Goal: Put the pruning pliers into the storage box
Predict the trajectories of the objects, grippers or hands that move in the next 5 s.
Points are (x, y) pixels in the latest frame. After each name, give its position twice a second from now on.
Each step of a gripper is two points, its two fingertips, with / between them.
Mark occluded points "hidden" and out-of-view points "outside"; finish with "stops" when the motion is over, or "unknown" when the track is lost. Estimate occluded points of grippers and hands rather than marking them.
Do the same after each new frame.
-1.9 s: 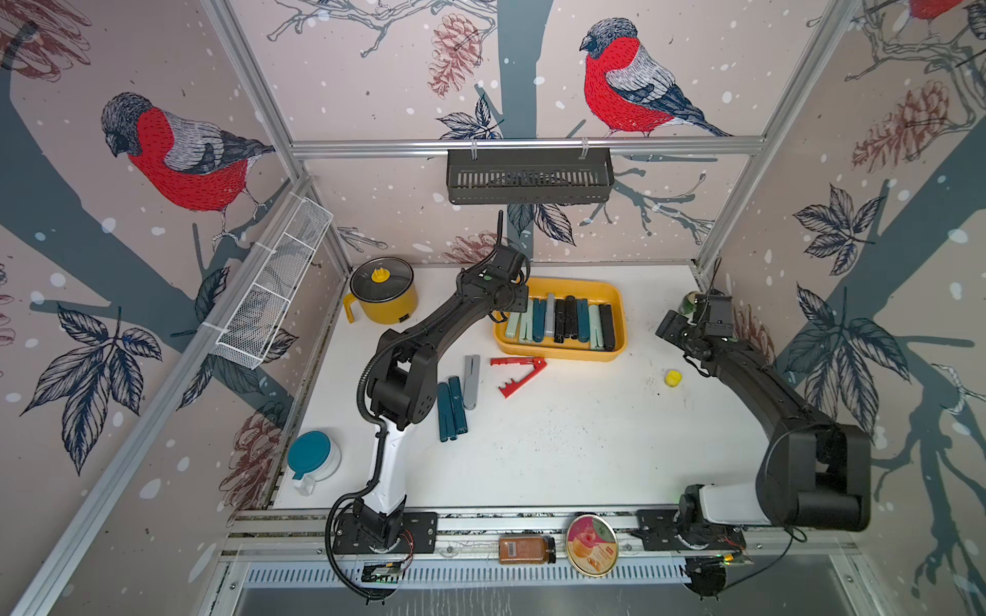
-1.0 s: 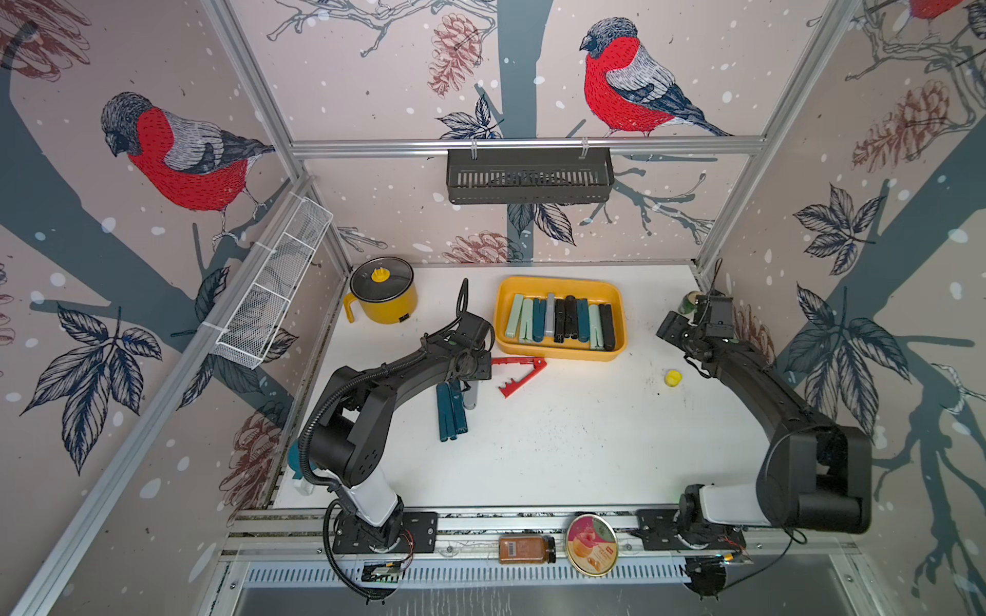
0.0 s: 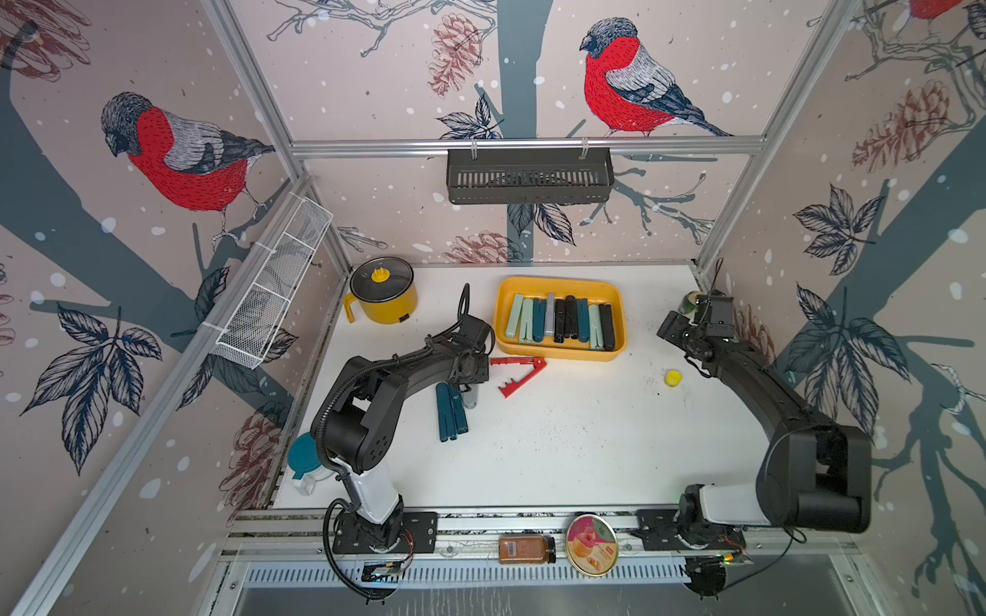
grey pruning pliers: (471, 380) (486, 342) (510, 325) (542, 323) (573, 320) (572, 321) (572, 322) (572, 321) (572, 320) (576, 321) (580, 321)
robot's left gripper: (468, 374)/(479, 374) (468, 337)/(480, 336) (546, 287)/(557, 289) (572, 302)/(583, 305) (576, 314)/(587, 316) (572, 319)/(586, 321) (574, 319)/(586, 320) (575, 316)/(585, 317) (574, 314)/(584, 315) (578, 318)/(589, 318) (579, 319)/(595, 318)

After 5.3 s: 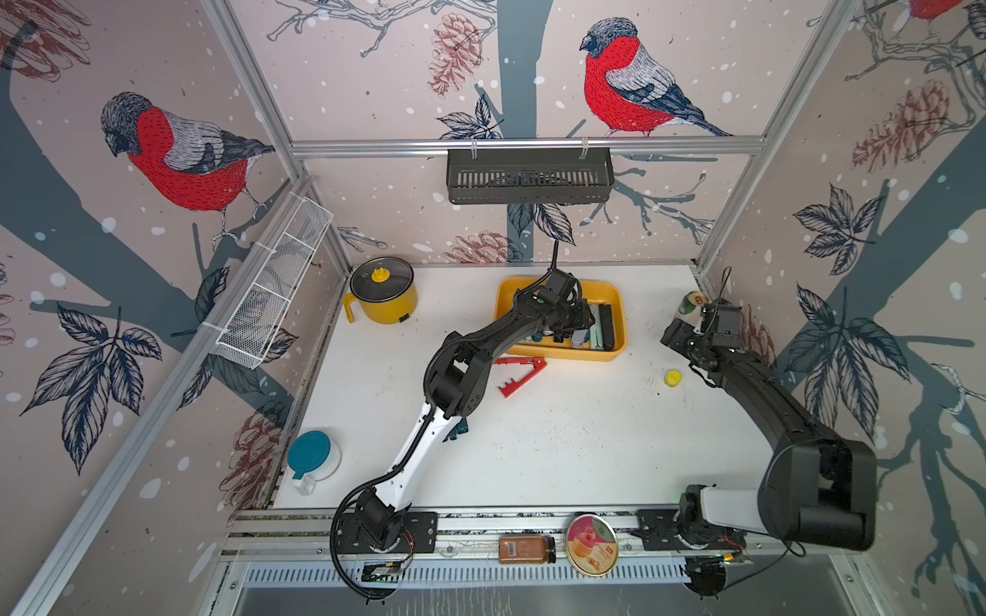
teal pruning pliers: (458, 405) (458, 405) (458, 405) (458, 405) (458, 405) (459, 405) (460, 405) (464, 404) (476, 373) (529, 329) (572, 314)
robot's left gripper: (579, 323)/(595, 322) (586, 328)/(602, 326) (583, 323)/(605, 322) (509, 337)/(542, 337) (446, 382)/(480, 377) (447, 393)/(473, 389) (454, 397)/(476, 394) (463, 400)/(472, 399) (466, 375)/(477, 374) (529, 312)/(540, 312) (572, 305)/(581, 304)

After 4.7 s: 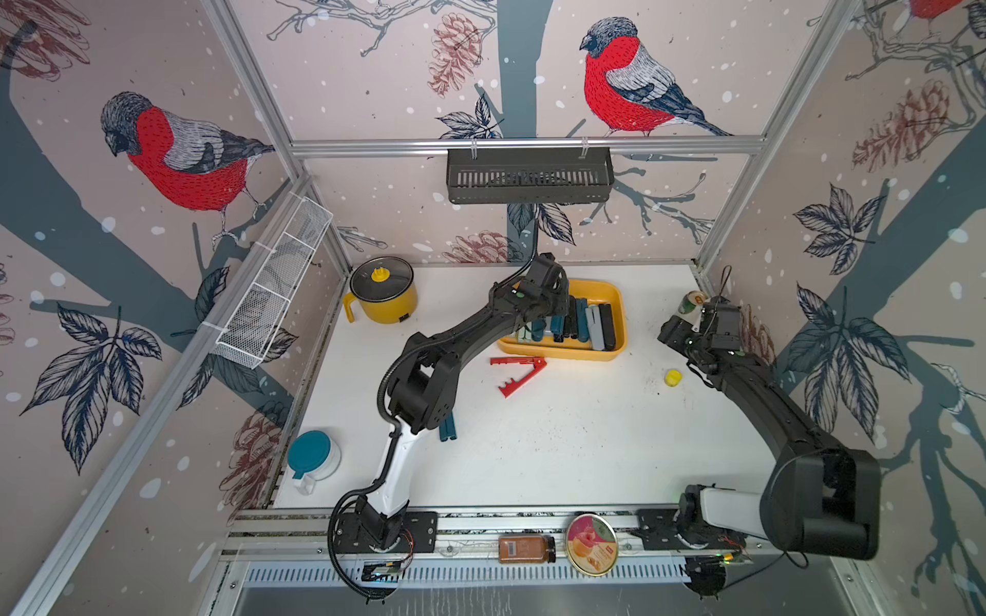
teal pruning pliers: (559, 313) (573, 317) (576, 323) stops
teal pruning pliers: (445, 411) (445, 411) (445, 411) (445, 411) (445, 411) (445, 411) (445, 411) (445, 411) (446, 413) (450, 403) (477, 347)
robot's left gripper: (557, 301)/(567, 301) (576, 314)/(585, 313) (576, 323)/(585, 322) (576, 324)/(590, 323) (578, 320)/(595, 318) (560, 308)/(589, 305) (452, 360)/(489, 353) (420, 412)/(455, 402) (432, 410)/(450, 404) (441, 405)/(453, 401) (464, 331)/(477, 329)

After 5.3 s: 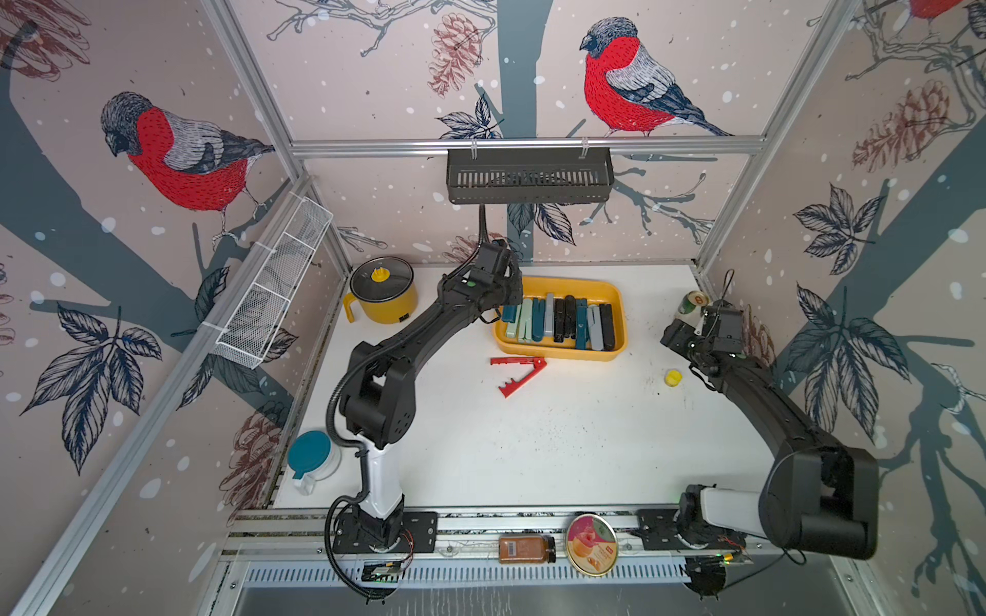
teal pruning pliers: (512, 299) (520, 310) (523, 314) (523, 313) (527, 313) (533, 313) (549, 315) (561, 317) (562, 317) stops
robot's left gripper: (509, 290)/(520, 290) (525, 304)/(536, 305) (523, 314)/(537, 315) (526, 313)/(536, 314) (514, 310)/(524, 310) (536, 308)/(546, 307) (559, 312)/(569, 310) (563, 315)/(572, 313) (563, 315)/(574, 313) (562, 316)/(576, 313) (563, 305)/(581, 302)

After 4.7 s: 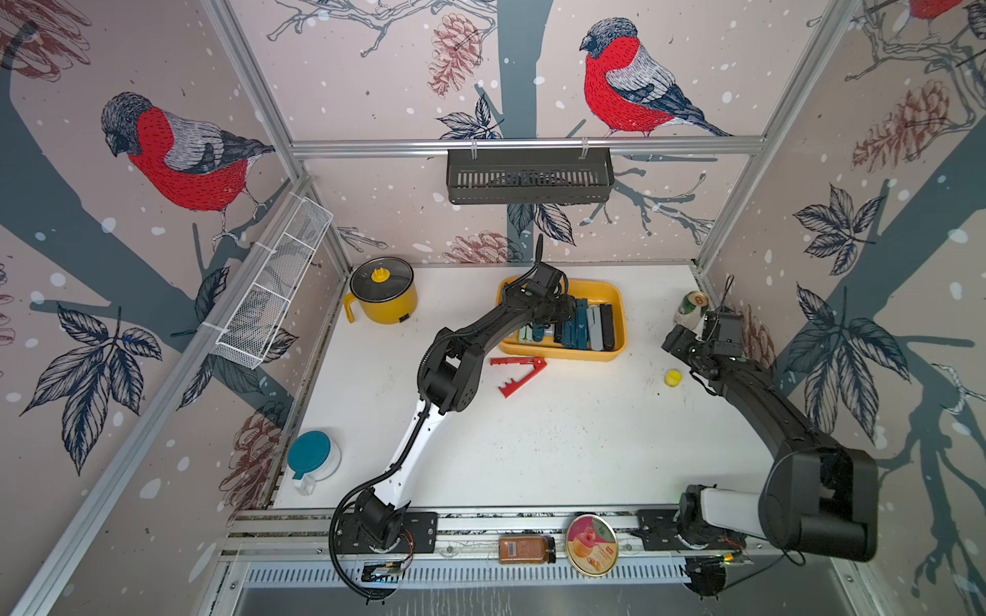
red pruning pliers: (519, 373) (519, 373) (519, 373) (519, 373) (519, 373) (520, 371) (522, 371) (509, 381) (504, 368) (511, 336) (522, 316)
robot's left gripper: (562, 315)/(576, 313) (557, 304)/(581, 301) (509, 358)/(539, 365) (513, 383)/(534, 394) (512, 374)/(533, 385) (516, 370)/(536, 382) (522, 374)/(533, 381) (516, 379)/(519, 380) (496, 386)/(498, 387) (517, 331)/(520, 332) (541, 311)/(543, 312)

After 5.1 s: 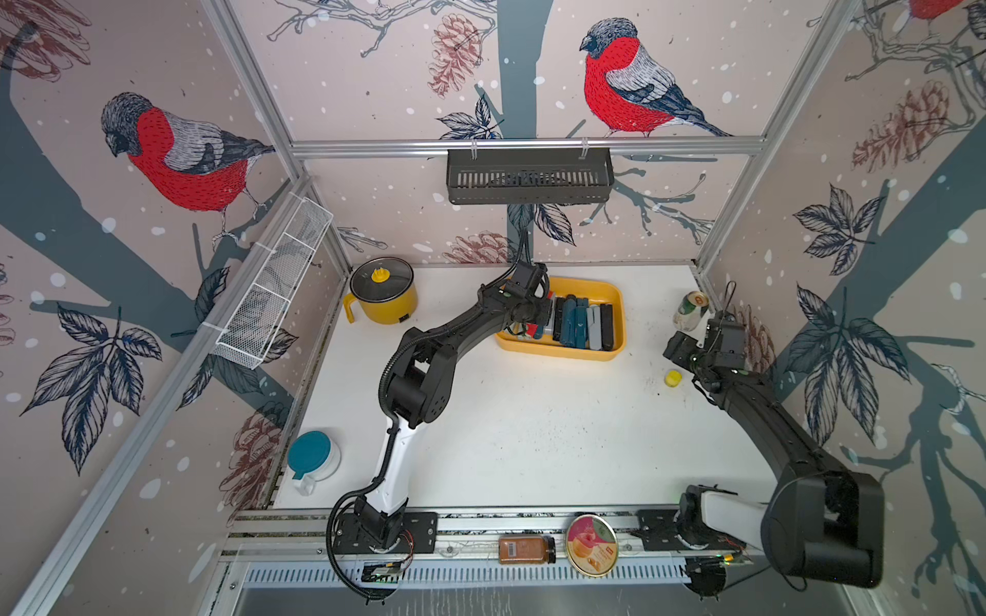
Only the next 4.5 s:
robot's left gripper: (544, 311)/(546, 311) (543, 316)/(545, 316) (542, 317)/(550, 317) (520, 294)/(554, 298) (411, 344)/(451, 344) (371, 364)/(409, 356) (376, 349)/(414, 342) stops
robot's right gripper: (670, 341)/(700, 357) (670, 341)/(701, 357) (670, 340)/(700, 355) (664, 347)/(702, 358) (645, 353)/(682, 357) (648, 341)/(687, 346) stops

